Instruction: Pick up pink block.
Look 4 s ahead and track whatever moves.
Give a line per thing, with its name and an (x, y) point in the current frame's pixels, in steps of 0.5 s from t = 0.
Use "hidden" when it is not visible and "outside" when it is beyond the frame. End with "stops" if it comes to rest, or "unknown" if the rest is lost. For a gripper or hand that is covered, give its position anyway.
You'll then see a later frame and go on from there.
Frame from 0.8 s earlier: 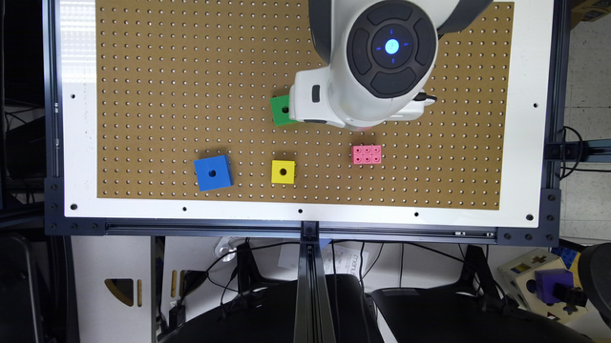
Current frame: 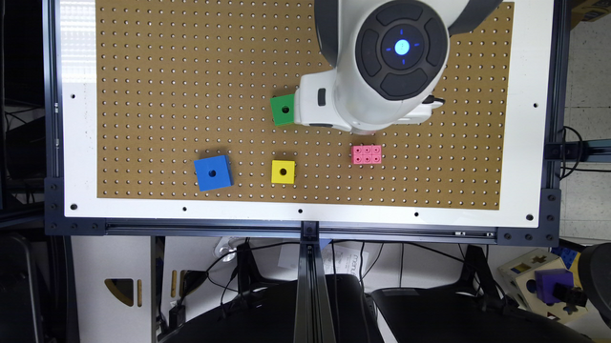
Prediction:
gripper: (350, 122) (357, 141) (362, 145) (376, 160) (373, 158) (372, 158) (372, 158) (374, 159) (380, 158)

